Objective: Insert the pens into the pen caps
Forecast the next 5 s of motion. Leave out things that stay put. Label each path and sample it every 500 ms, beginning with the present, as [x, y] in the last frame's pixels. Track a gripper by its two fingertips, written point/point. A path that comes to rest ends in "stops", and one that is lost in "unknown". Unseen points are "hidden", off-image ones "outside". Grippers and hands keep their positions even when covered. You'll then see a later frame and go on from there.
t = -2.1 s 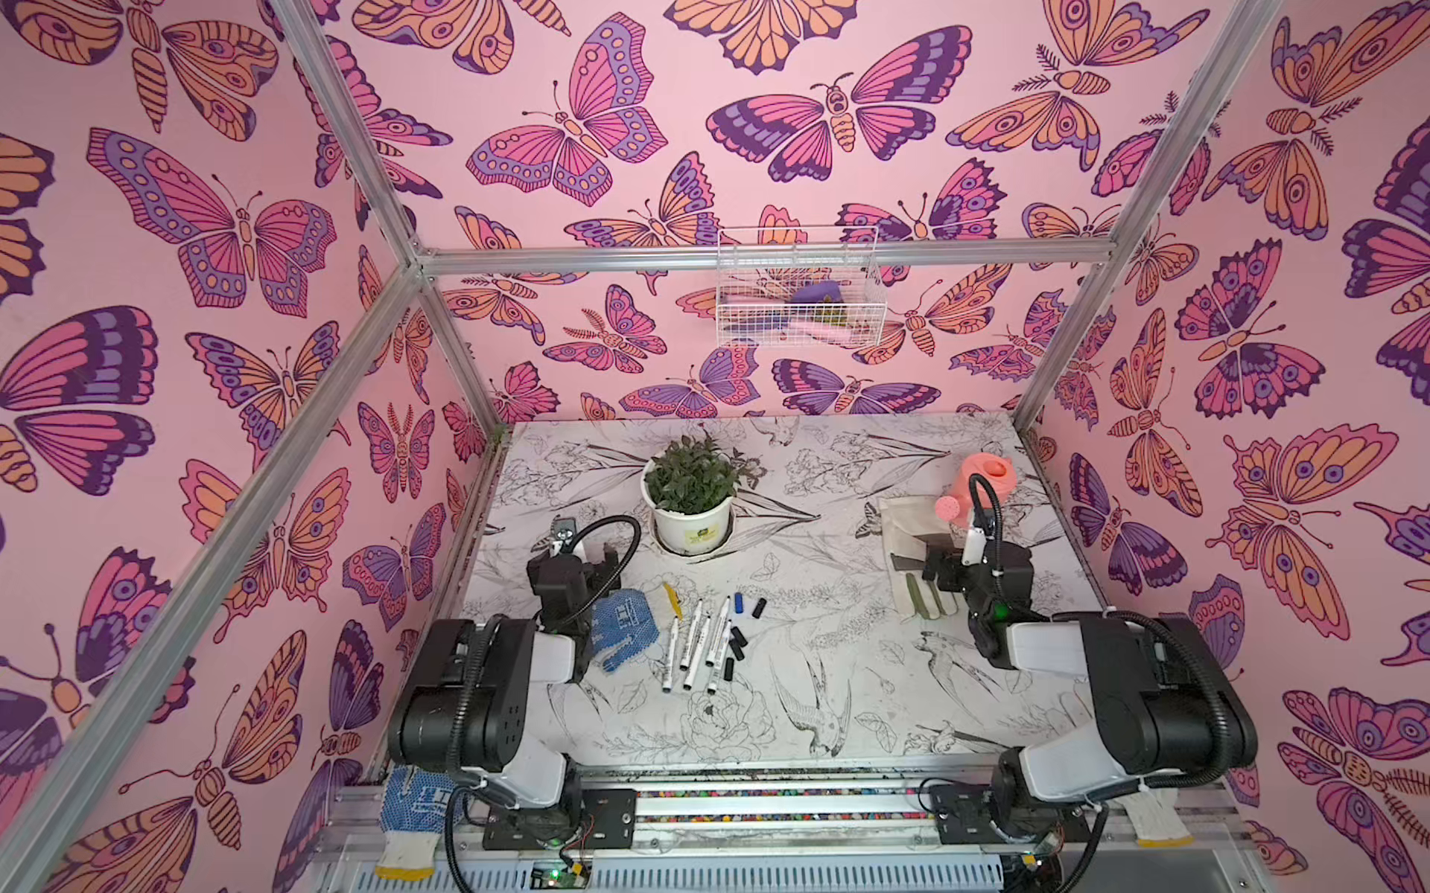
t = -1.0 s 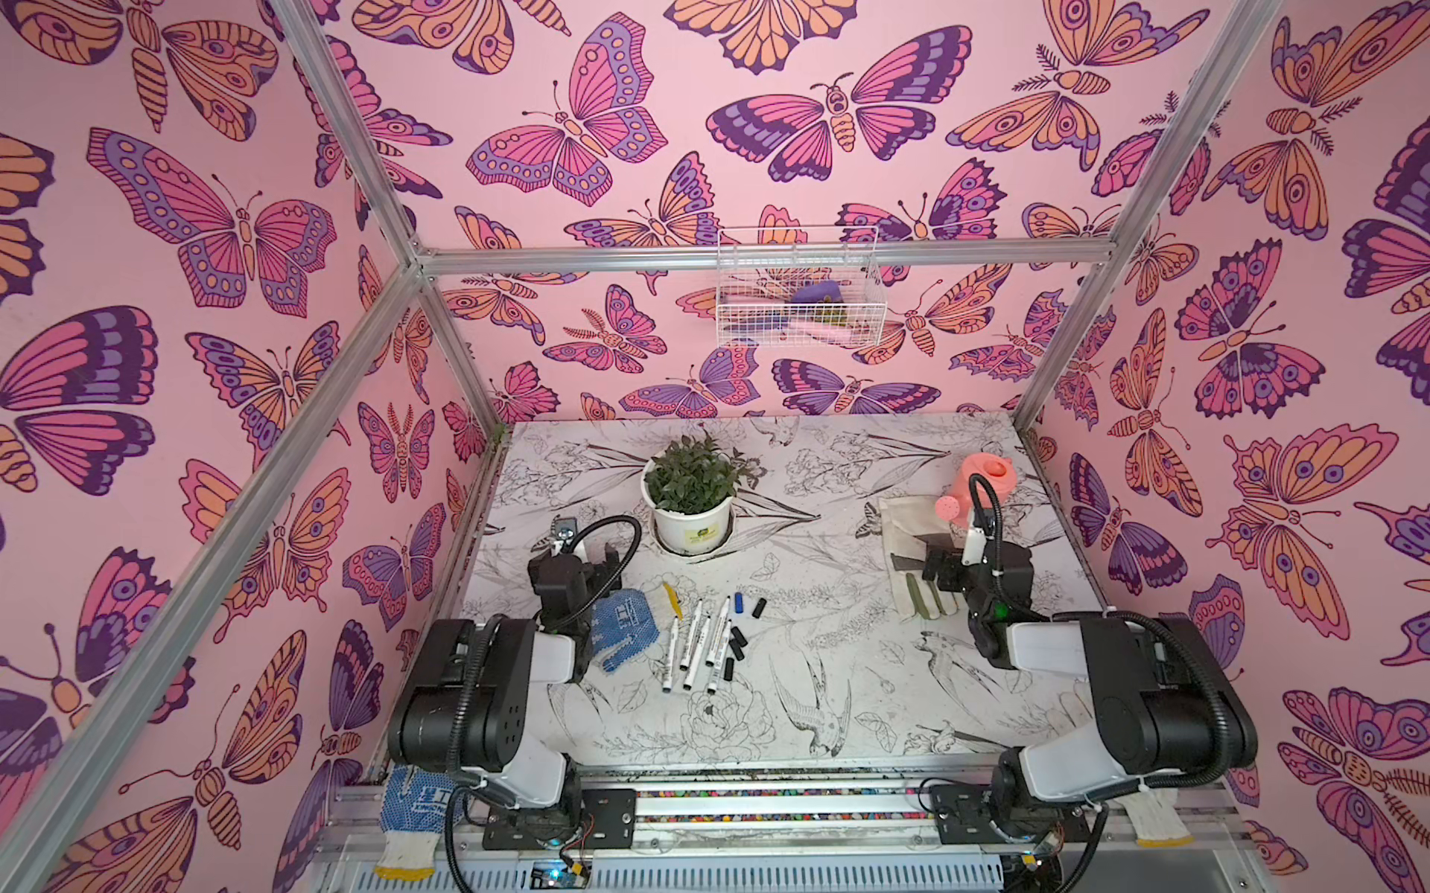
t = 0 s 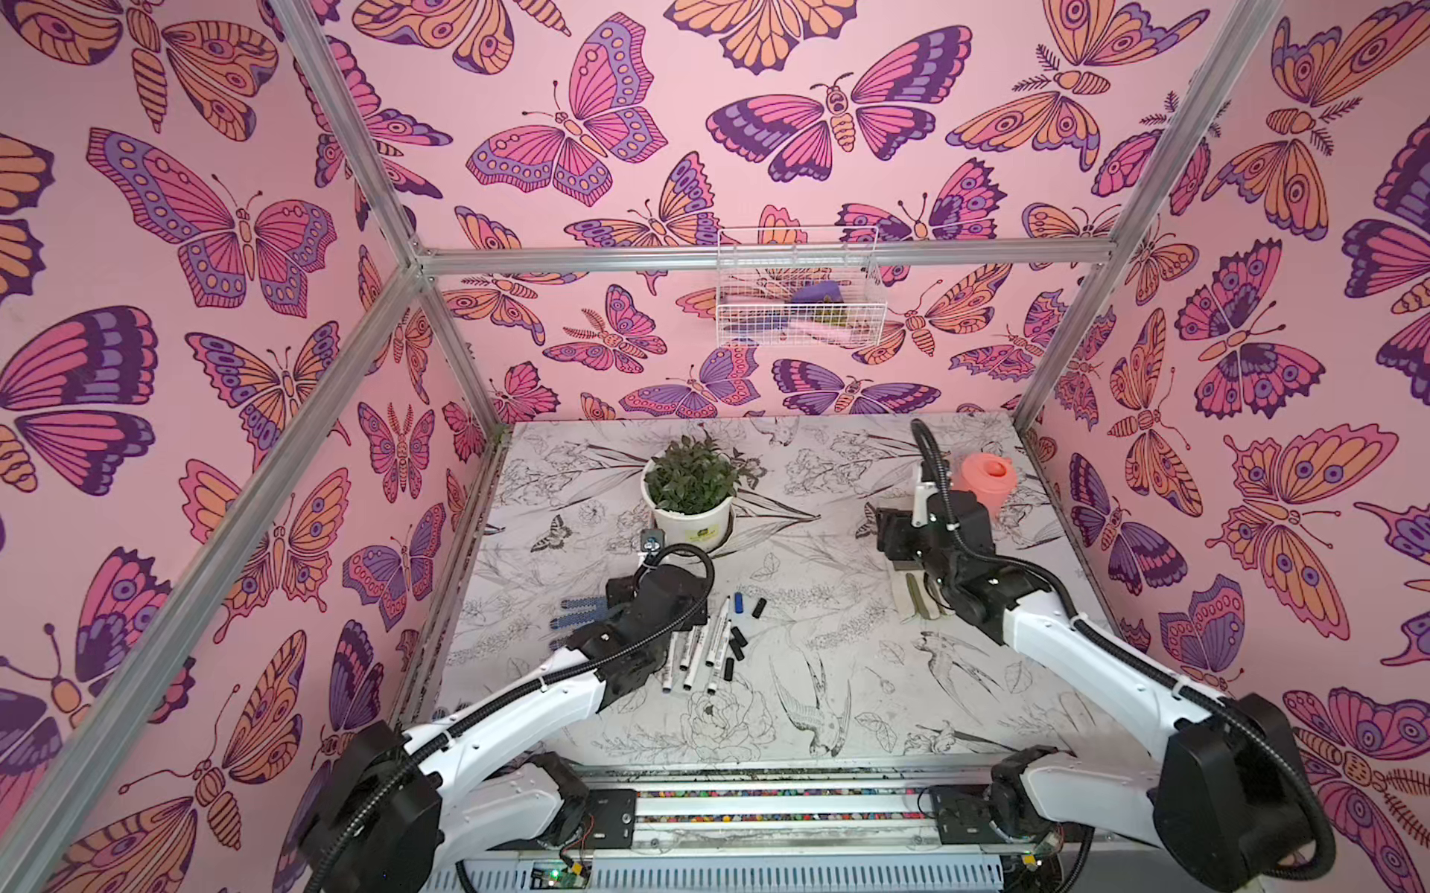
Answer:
white pen: [670, 654] [670, 654] [670, 655] [676, 641] [717, 567] [729, 555] [732, 553] [736, 547] [742, 534] hidden hidden
left gripper: [639, 589]/[702, 601] [662, 626]/[706, 634] [658, 655]/[684, 659] [670, 642]/[685, 644] [711, 569]/[724, 572] [732, 559]/[747, 564] [737, 555]/[753, 559] [747, 550]/[763, 554] [751, 542]/[766, 547] [706, 554]/[720, 558] [651, 582]/[667, 586]
right gripper: [876, 518]/[929, 516] [864, 521]/[913, 518] [862, 522]/[909, 520] [846, 525]/[890, 520] [766, 538]/[793, 520] [734, 542]/[755, 527] [740, 536]/[753, 525] [743, 529]/[756, 518] [748, 527]/[757, 518] [748, 534]/[759, 525] [734, 586]/[752, 578]

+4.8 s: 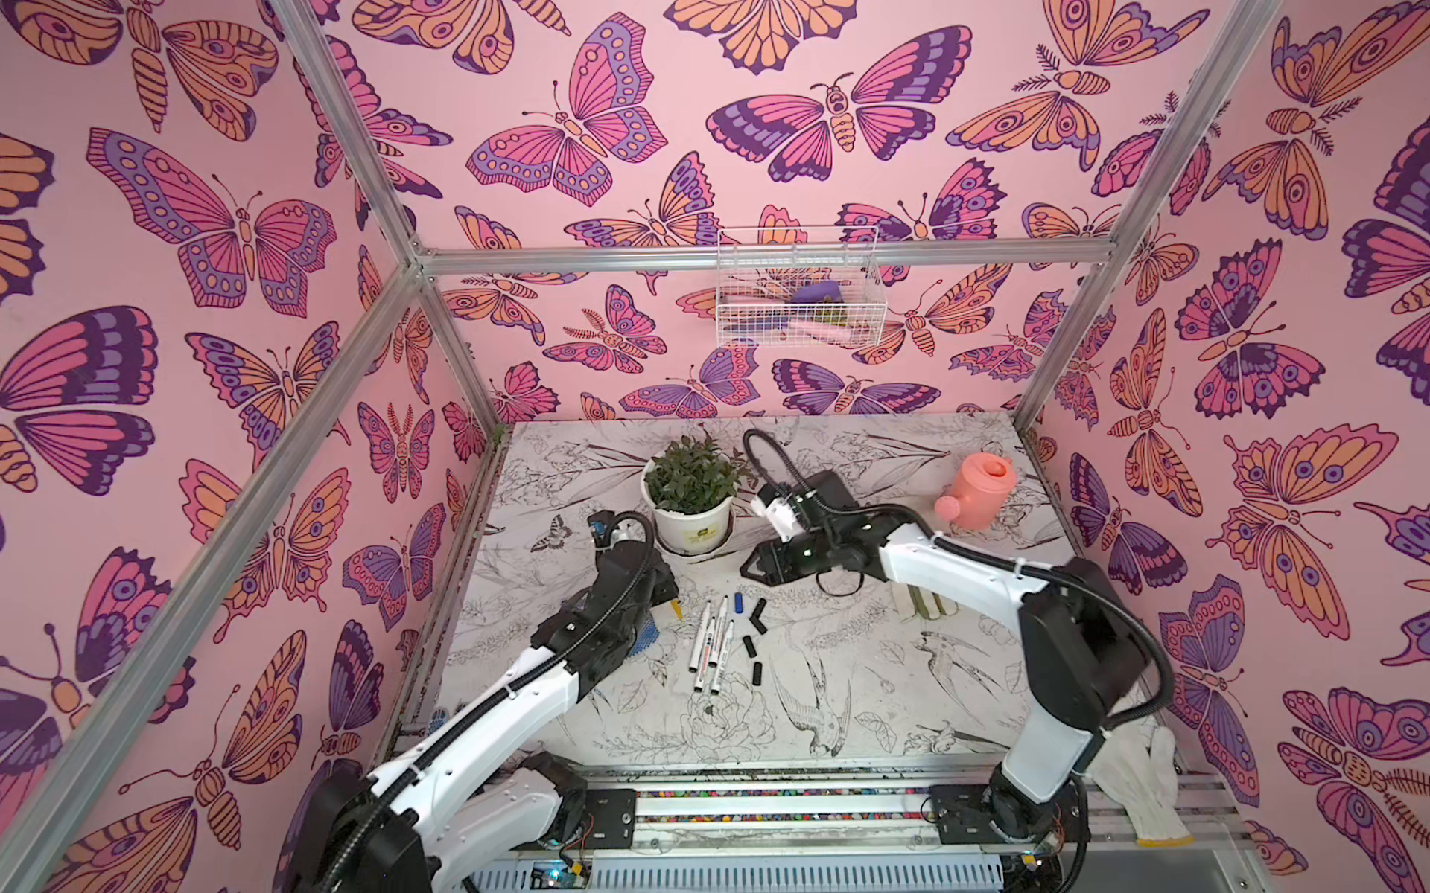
blue pen cap: [737, 603] [737, 603] hidden hidden hidden hidden [780, 496] stops
black pen cap: [757, 607] [757, 607] [757, 609] [757, 612] [761, 610] [771, 614] [782, 622] [795, 626] [801, 629] [808, 632] [813, 634]
left gripper: [657, 578]/[673, 583] [645, 585]/[661, 590] [643, 586]/[658, 591] [641, 587]/[657, 592] [649, 586]/[665, 590] [699, 575]/[713, 580] [768, 562]/[786, 566] [775, 558]/[795, 562] stops
right gripper: [740, 572]/[755, 560] [729, 601]/[748, 597] [733, 605]/[748, 601] [735, 607]/[746, 603] [746, 594]/[757, 590] [775, 516]/[783, 509] stops

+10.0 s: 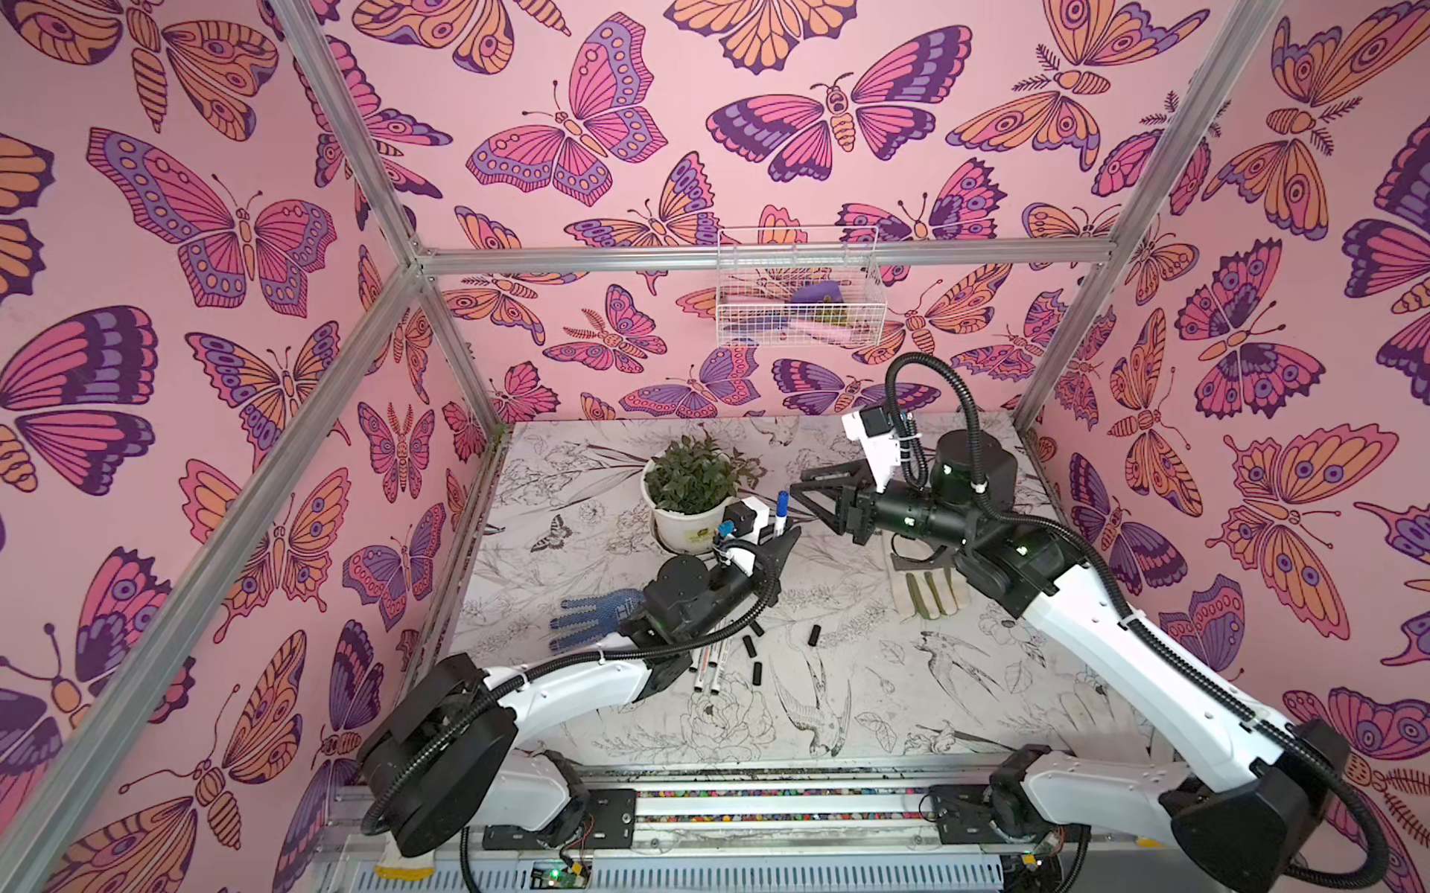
white pen: [777, 538] [778, 539] [783, 531] [787, 524] [789, 508] [785, 493] [783, 488] [785, 484] [788, 482] [795, 493] [800, 515]
blue pen cap: [782, 502] [785, 505] [790, 497] [795, 488] [797, 473] [794, 459] [794, 455] [798, 455] [802, 455] [809, 466] [813, 487]
left gripper: [777, 531]/[798, 534] [780, 532]/[798, 535] [783, 526]/[801, 529] [785, 519]/[803, 523] [788, 504]/[806, 508] [791, 489]/[809, 494] [794, 483]/[812, 490] [797, 481]/[814, 488] [799, 480]/[817, 487] [801, 491]/[820, 497] [805, 511]/[825, 518]
right gripper: [791, 493]/[802, 473] [770, 501]/[777, 488] [777, 494]/[783, 483] [783, 488]/[790, 478] [785, 471]/[792, 462] [785, 460]/[792, 450] [788, 460]/[794, 449] [791, 460]/[797, 449] [796, 460]/[800, 449] [801, 472]/[806, 459] [803, 498]/[804, 480]

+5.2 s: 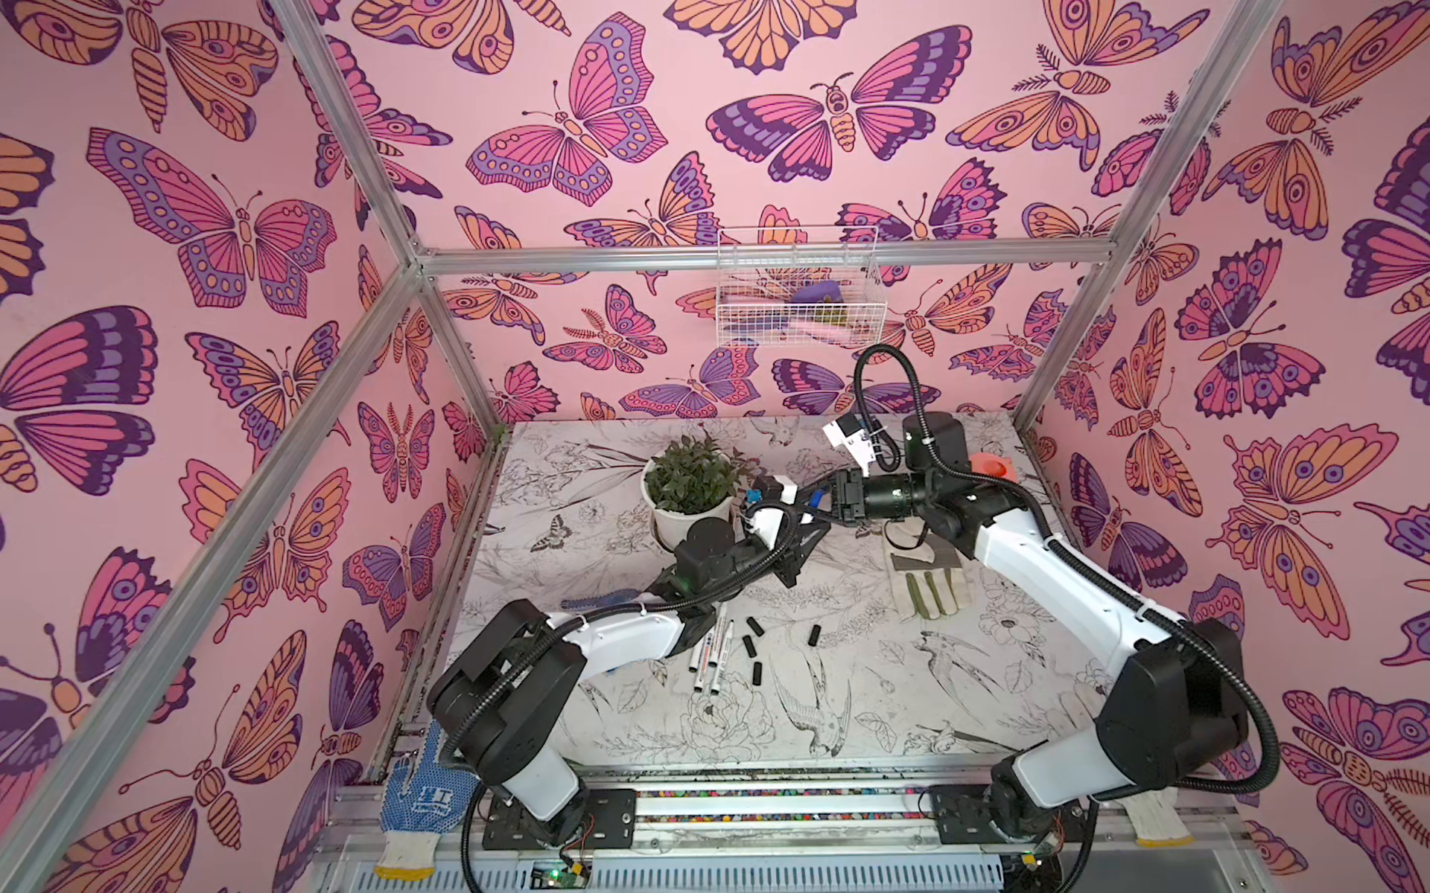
white pen: [800, 527] [739, 568] [661, 614] hidden hidden [652, 601] [652, 601] [652, 601] hidden hidden hidden
white pen: [699, 634] [699, 634] [699, 634] [699, 634] hidden hidden hidden hidden [753, 549] [773, 554] [773, 551]
blue pen cap: [813, 498] [769, 527] hidden hidden hidden [652, 569] [652, 569] [652, 569] hidden hidden [652, 569]
left gripper: [807, 520]/[827, 527] [741, 560]/[761, 565] [656, 611]/[672, 615] [639, 605]/[667, 609] [656, 620]/[687, 625] [677, 645]/[707, 649] [685, 650]/[709, 654] [693, 643]/[708, 647] [742, 563]/[758, 567] [764, 558]/[780, 565] [773, 556]/[793, 565]
right gripper: [802, 511]/[800, 489] [822, 472]/[825, 464] [820, 477]/[825, 470] [822, 483]/[826, 476] [822, 486]/[827, 480] [822, 488]/[827, 482] [822, 489]/[827, 482] [824, 491]/[829, 485] [773, 536]/[777, 529] stops

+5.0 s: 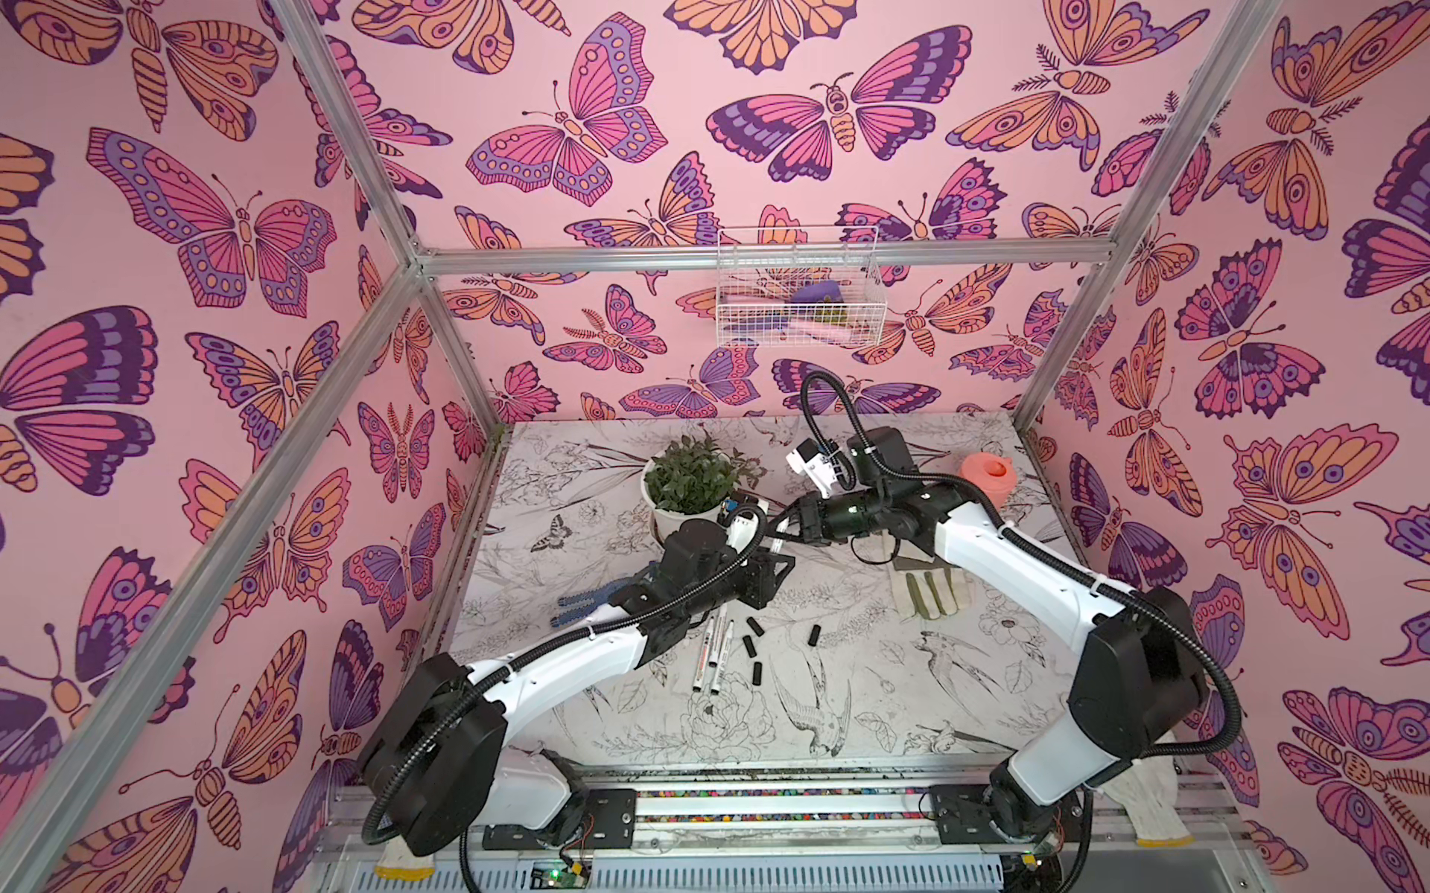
black pen cap: [813, 634] [813, 634] [813, 634] [813, 634] [812, 634] [810, 615] [816, 520] [799, 496] [786, 506] stops
left gripper: [773, 556]/[793, 565] [771, 554]/[789, 563] [730, 565]/[743, 570] [716, 571]/[732, 575] [711, 576]/[726, 581] [717, 577]/[733, 581] [749, 568]/[766, 573] [765, 563]/[784, 569] stops
right gripper: [764, 534]/[773, 525] [764, 536]/[773, 527] [800, 600]/[818, 595] [805, 645]/[822, 637] [799, 634]/[821, 630] [803, 618]/[816, 613] [809, 526]/[819, 518] [794, 502]/[801, 493] [782, 513]/[789, 504] stops

